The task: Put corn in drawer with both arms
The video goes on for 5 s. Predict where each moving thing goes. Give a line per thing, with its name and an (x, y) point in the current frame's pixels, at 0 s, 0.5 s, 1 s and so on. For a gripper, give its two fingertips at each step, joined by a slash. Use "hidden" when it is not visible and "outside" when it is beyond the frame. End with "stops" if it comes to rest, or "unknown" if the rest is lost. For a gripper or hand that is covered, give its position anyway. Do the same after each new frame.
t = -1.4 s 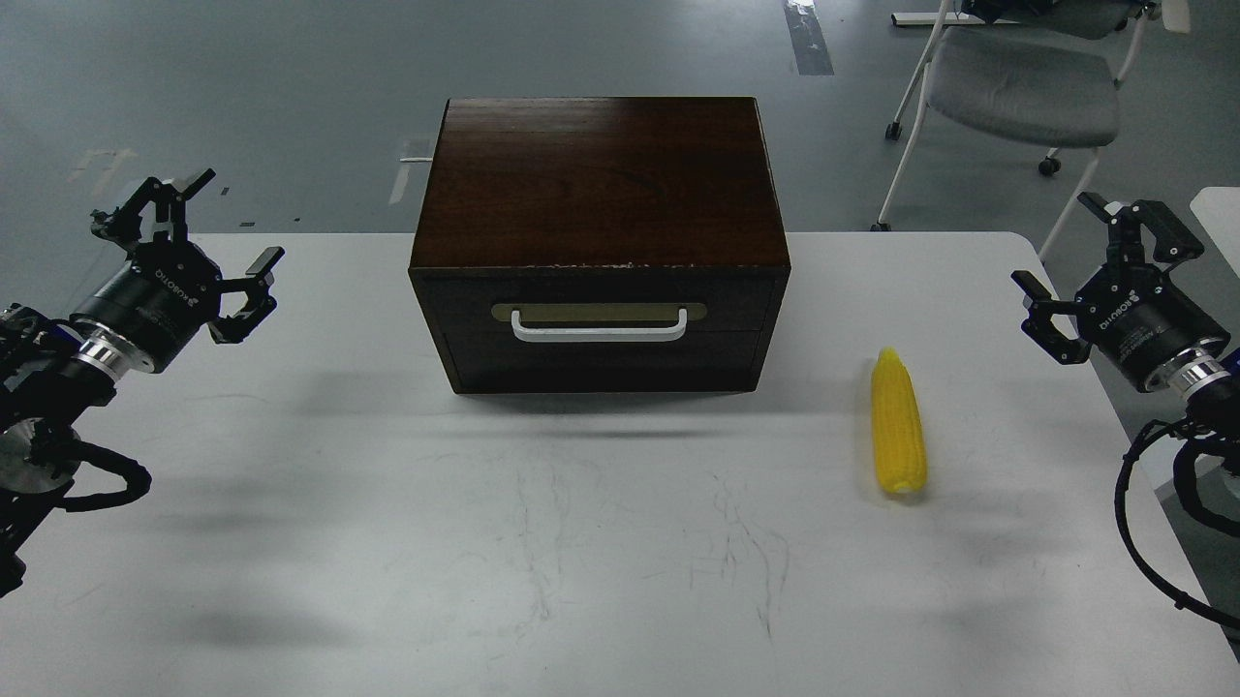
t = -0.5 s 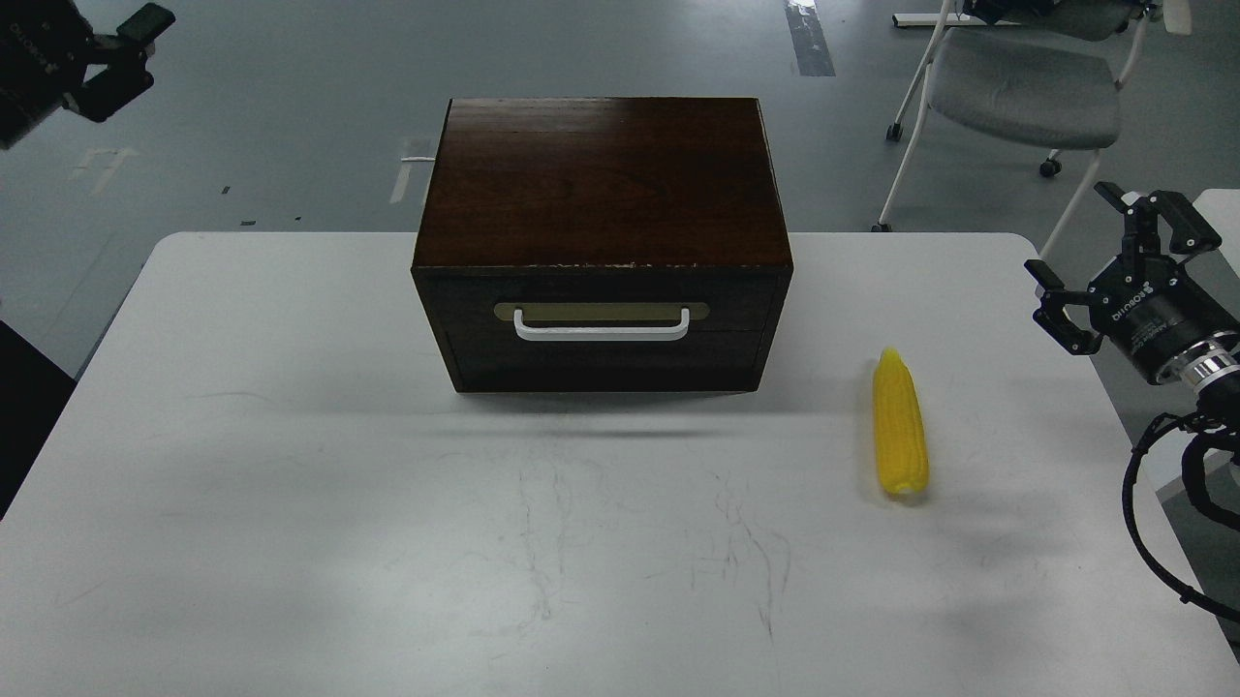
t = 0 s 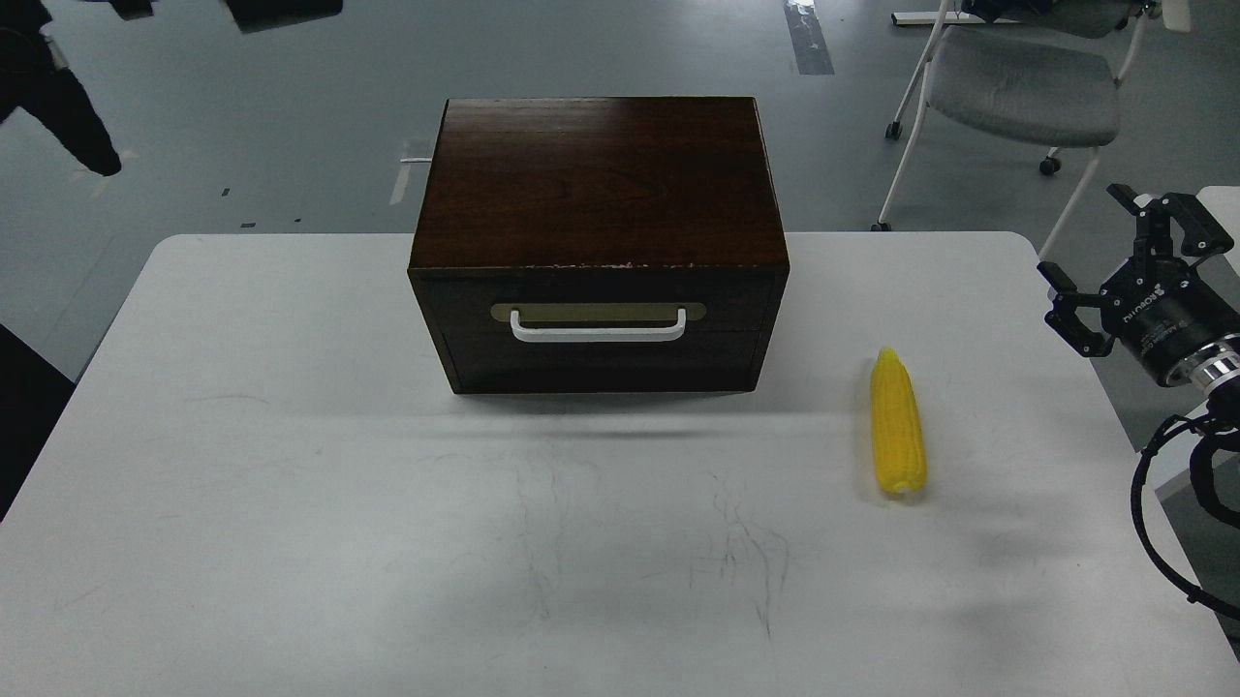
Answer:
robot's left gripper: outside (708, 255)/(671, 166) (674, 368)/(666, 273) (650, 367)/(640, 278) (640, 376)/(630, 289) (633, 381)/(623, 295) (609, 387)/(601, 303) (603, 396)/(595, 312) (601, 393)/(592, 310) (590, 403)/(582, 321) (589, 406)/(581, 324)
robot's right gripper: (1118, 191)/(1049, 262) (1137, 193)/(1068, 265) (1143, 195)/(1074, 266) (1142, 196)/(1073, 267) (1145, 197)/(1076, 269) (1157, 197)/(1087, 268) (1158, 198)/(1088, 269) (1161, 196)/(1090, 268) (1162, 198)/(1090, 269) stops

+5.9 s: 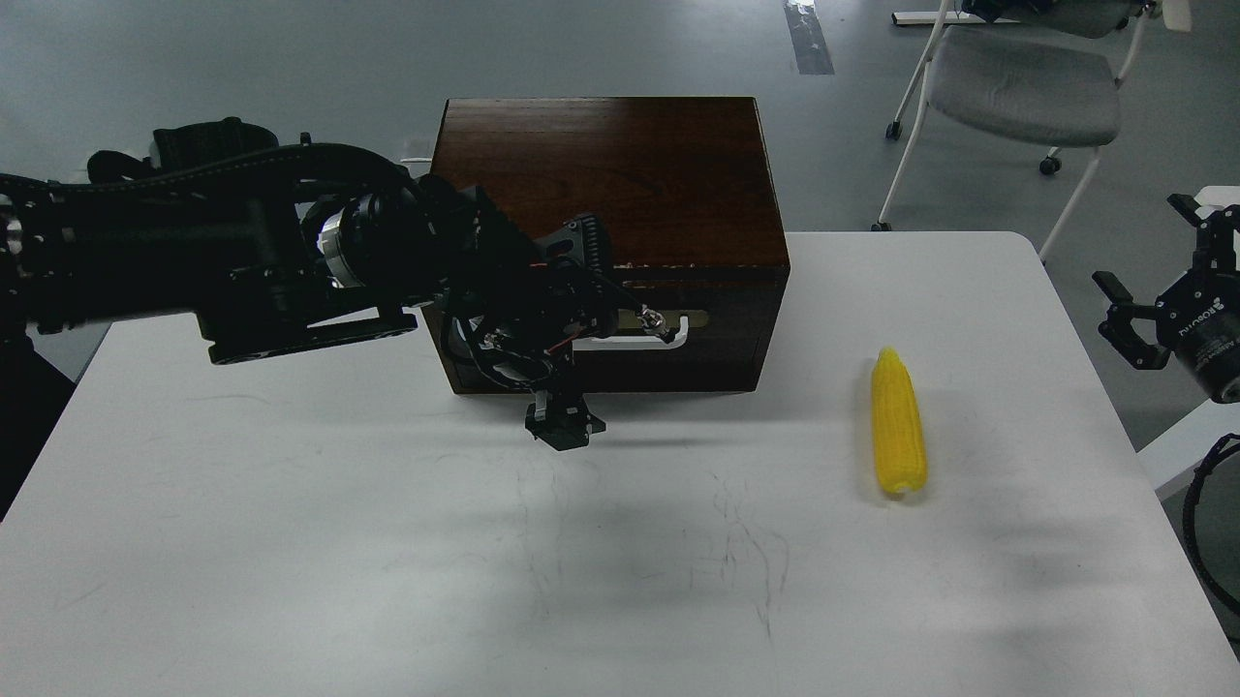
dark wooden drawer with white handle: (599, 310) (601, 325) (602, 340) (603, 348) stops
robot's left gripper: (599, 432)/(593, 350) (609, 475)/(608, 389) (609, 513)/(612, 423) (607, 541)/(613, 448) (602, 530)/(608, 437) (595, 511)/(604, 418) (587, 516)/(600, 423) (565, 497)/(588, 406) (567, 494)/(593, 402) (571, 480)/(599, 382) (761, 324)/(728, 217)

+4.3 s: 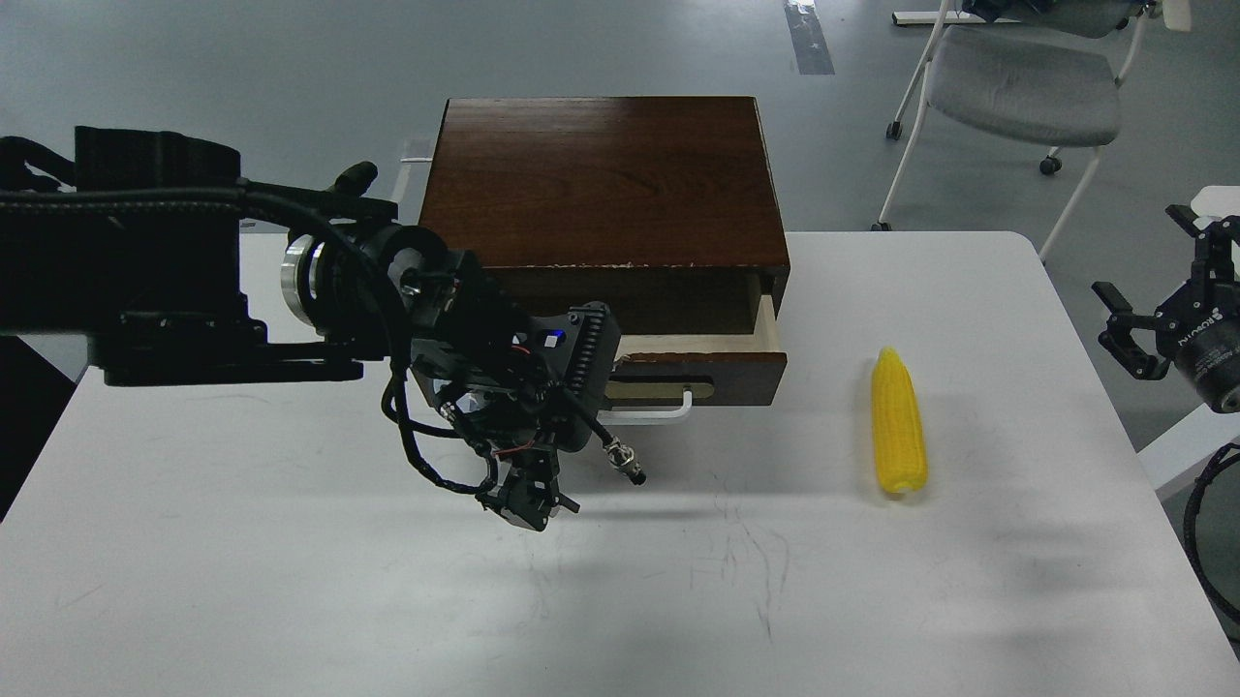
yellow corn cob: (899, 424) (899, 424) (899, 424) (899, 424) (899, 424) (899, 424) (899, 424) (900, 423) (909, 380) (861, 235) (709, 171)
robot's left gripper: (568, 490)/(594, 396) (700, 407)/(703, 284) outside/(588, 35) outside/(342, 45) outside/(341, 69) outside/(336, 58) outside/(328, 51) outside/(325, 48) outside/(325, 49) outside/(317, 29) outside/(309, 22)
robot's right gripper: (1177, 212)/(1105, 282) (1183, 215)/(1110, 285) (1204, 222)/(1132, 293) (1218, 201)/(1153, 279) (1022, 266)/(1059, 302) (904, 373)/(960, 380) (884, 410)/(942, 411) (882, 431)/(918, 429) (903, 403)/(903, 403) (877, 157)/(877, 157) (710, 205)/(710, 205)

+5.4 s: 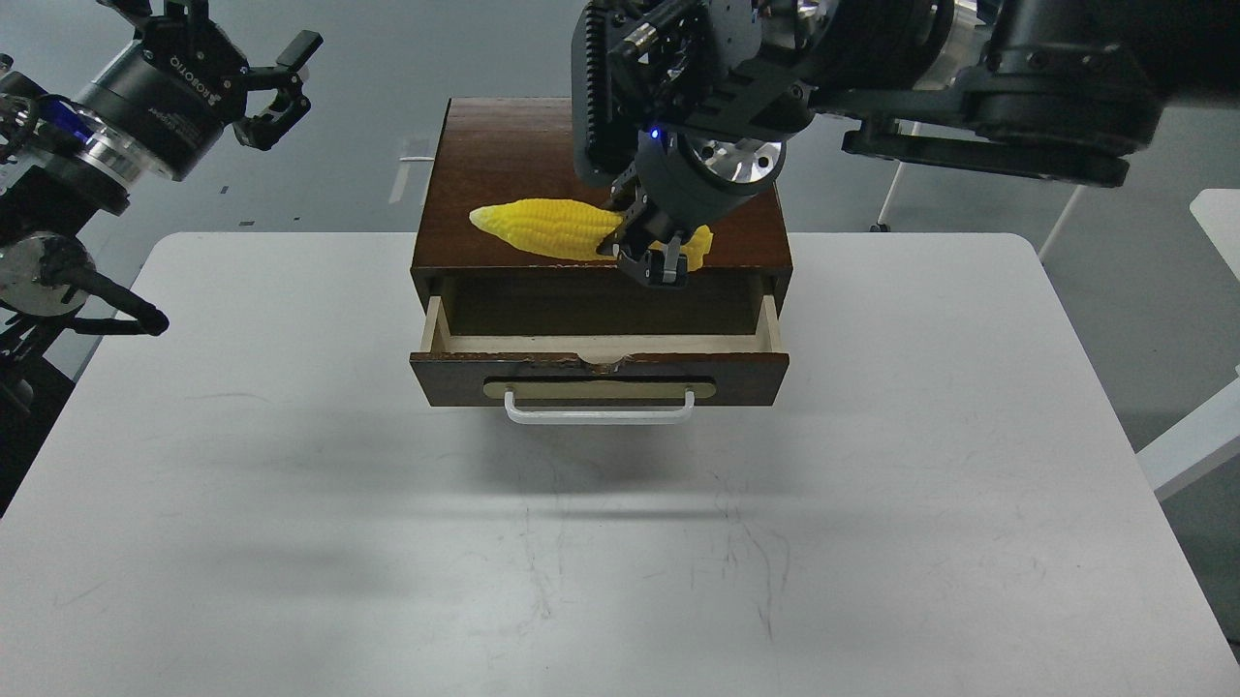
yellow corn cob: (591, 230) (572, 302) (588, 307) (601, 312) (603, 317) (606, 323) (606, 323) (606, 323) (606, 323) (605, 321) (590, 317)
robot's right gripper: (612, 244)/(612, 244) (593, 306)/(593, 306) (616, 306)/(615, 305) (622, 326)/(621, 314) (626, 334)/(624, 320) (628, 344)/(624, 317) (629, 349)/(623, 312) (630, 352)/(623, 307) stops

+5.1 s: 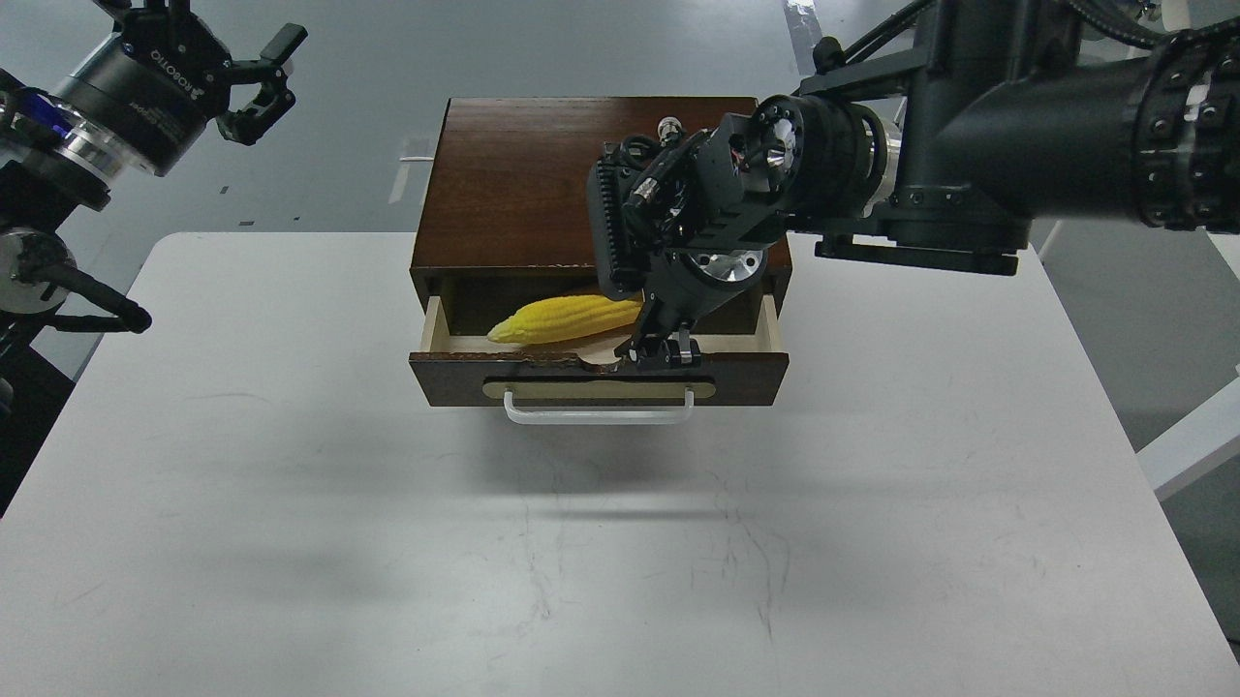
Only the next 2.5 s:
robot's left gripper: outside/(284, 11) outside/(284, 11) outside/(284, 15) outside/(301, 31) outside/(341, 72) (309, 56)/(375, 137)
robot's right gripper: (630, 358)/(622, 299) (608, 350)/(604, 288) (572, 190)/(627, 128) outside/(834, 61) (1027, 62)/(960, 145) (982, 156)/(919, 228)

